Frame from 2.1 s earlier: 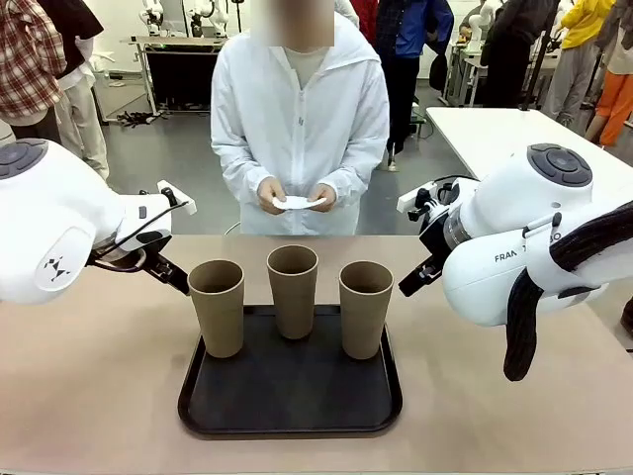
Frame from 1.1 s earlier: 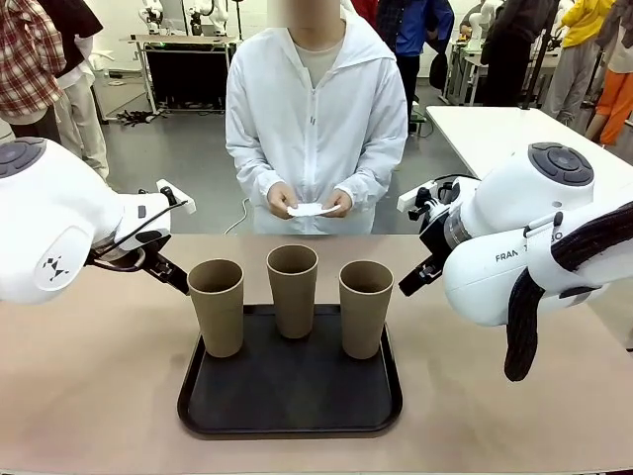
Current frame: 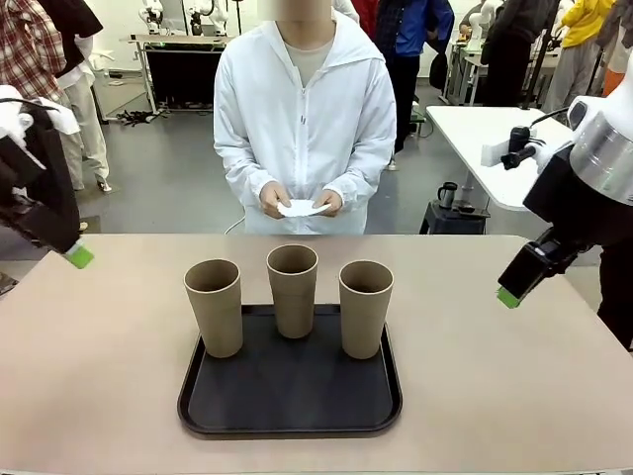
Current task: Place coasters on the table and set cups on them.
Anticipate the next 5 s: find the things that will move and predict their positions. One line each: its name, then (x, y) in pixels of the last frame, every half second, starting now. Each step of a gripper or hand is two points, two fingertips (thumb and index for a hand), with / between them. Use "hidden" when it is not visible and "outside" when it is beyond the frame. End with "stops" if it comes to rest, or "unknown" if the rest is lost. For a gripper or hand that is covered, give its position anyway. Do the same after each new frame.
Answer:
white scalloped coaster: (298, 208) (299, 207) (298, 207) (296, 208) (295, 209) (224, 223) (115, 264) (90, 275) (87, 278) stops
white scalloped coaster: (311, 209) (314, 208) (312, 208) (309, 208) (309, 209) (311, 207) (316, 205) (308, 206) (298, 207) (289, 208) (287, 208)
white scalloped coaster: (304, 207) (305, 206) (304, 206) (302, 207) (302, 208) (306, 206) (311, 204) (304, 205) (294, 206) (285, 207) (284, 206)
hand on the left: (289, 205)/(284, 215) (289, 204)/(285, 215) (288, 205)/(284, 215) (284, 206)/(282, 214) (277, 207)/(280, 215) (206, 218)/(209, 226) (110, 254)/(104, 249) (149, 245)/(143, 242) (222, 224)/(219, 228) (280, 207)/(279, 216) (276, 207)/(275, 216)
hand on the right: (315, 206)/(318, 213) (316, 204)/(321, 212) (315, 204)/(318, 212) (313, 205)/(316, 212) (311, 206)/(315, 213) (314, 203)/(317, 211) (319, 202)/(322, 210) (312, 203)/(315, 210) (302, 204)/(304, 211) (293, 205)/(294, 212) (291, 203)/(292, 212)
robot's left gripper: (92, 264)/(57, 244) (84, 253)/(49, 240) (18, 197)/(24, 229) (29, 177)/(45, 226) (30, 177)/(40, 226) (29, 181)/(39, 230) (29, 181)/(39, 230) (29, 181)/(39, 230) (30, 182)/(40, 230) (80, 206)/(68, 215) (129, 291)/(119, 251)
robot's right gripper: (550, 268)/(504, 298) (546, 262)/(501, 272) (571, 288)/(562, 255) (609, 287)/(625, 236) (620, 291)/outside stops

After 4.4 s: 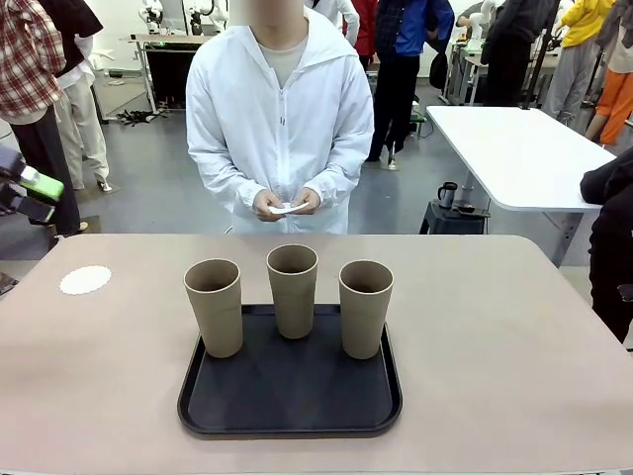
white scalloped coaster: (290, 208) (287, 208) (291, 207) (299, 207) (302, 207) stops
white scalloped coaster: (286, 207) (284, 206) (288, 205) (296, 205) (299, 205) stops
hand on the left: (281, 207)/(280, 216) (277, 207)/(276, 216) (278, 206)/(278, 215) (286, 205)/(285, 215) (289, 204)/(287, 214) stops
hand on the right: (294, 205)/(295, 212) (291, 204)/(293, 212) (296, 203)/(297, 212) (306, 203)/(308, 212) (309, 203)/(313, 211) (313, 202)/(317, 210) stops
robot's left gripper: (64, 196)/(57, 216) (124, 283)/(113, 249) (136, 296)/(126, 255) (139, 291)/(130, 249) (143, 257)/(147, 219) (159, 299)/(175, 264) (161, 317)/(178, 284) (164, 313)/(180, 280) (162, 314)/(179, 281) (157, 320)/(180, 291) (168, 321)/(187, 291)

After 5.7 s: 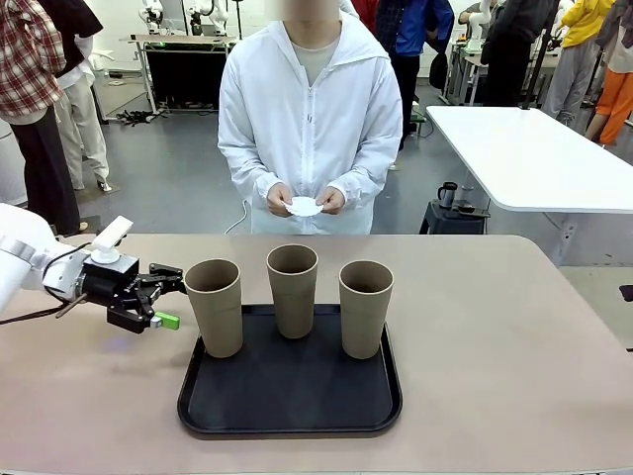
tall brown cup: (215, 308) (215, 308) (217, 309) (221, 312) (218, 300) (206, 270) (191, 233) (123, 200) (46, 177) (35, 177) (24, 176)
robot's left gripper: (184, 327)/(205, 296) (200, 330)/(222, 299) (211, 334)/(234, 303) (236, 326)/(240, 319) (222, 335)/(242, 306) (202, 271)/(220, 242) (195, 256)/(213, 228) (131, 217)/(143, 195) (58, 188)/(63, 172) (28, 185)/(32, 170) (28, 185)/(32, 171)

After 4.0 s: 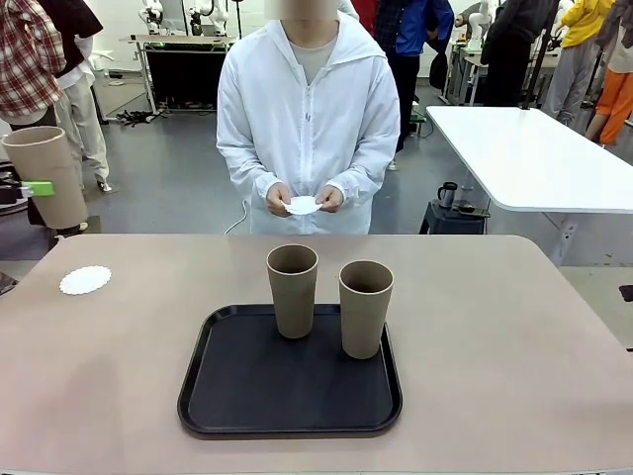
tall brown cup: (46, 177) (35, 177) (24, 176) (21, 178) (30, 190) (47, 211) (56, 225) (62, 235) (67, 243) stops
robot's left gripper: (58, 188)/(63, 172) (28, 185)/(32, 170) (28, 185)/(32, 171) (28, 185)/(32, 171) (38, 200)/(42, 185) (60, 223)/(63, 207) (66, 236)/(70, 220) (74, 254)/(77, 235) (77, 256)/(80, 237) stops

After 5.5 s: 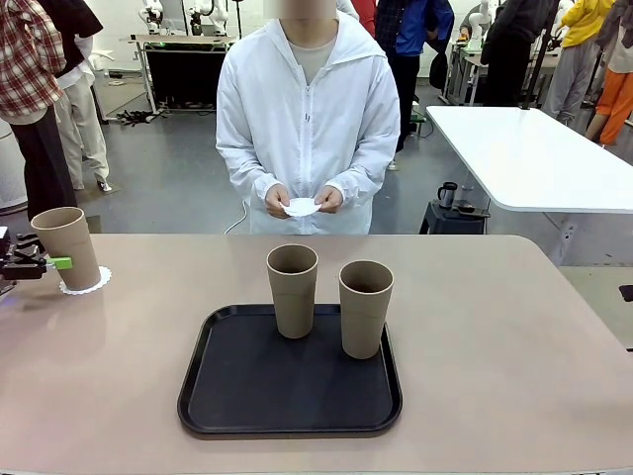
robot's left gripper: (76, 263)/(80, 242) (74, 268)/(77, 246) (65, 280)/(68, 256) (46, 275)/(48, 249) outside outside outside outside outside outside outside

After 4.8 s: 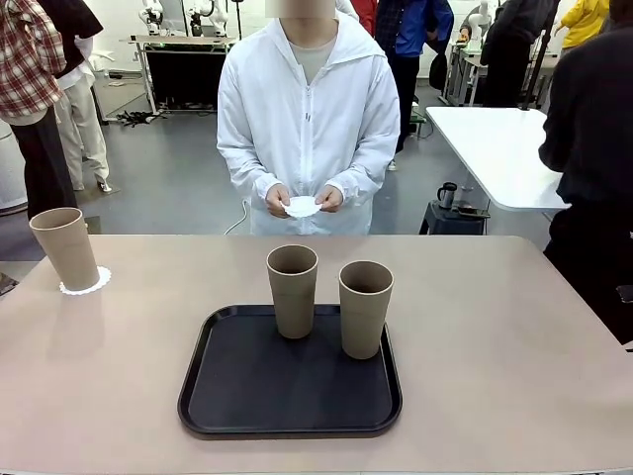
white scalloped coaster: (303, 207) (303, 206) (303, 207) (303, 207) (303, 207) (304, 207) (325, 207) (445, 255) (498, 288) (500, 295) (500, 295)
hand on the right: (316, 201)/(319, 209) (315, 201)/(319, 209) (316, 201)/(319, 209) (316, 201)/(320, 209) (316, 202)/(320, 209) (316, 202)/(320, 210) (340, 198)/(339, 206) (448, 242)/(461, 240) (503, 278)/(512, 271) (492, 265)/(506, 269) (354, 220)/(362, 227)

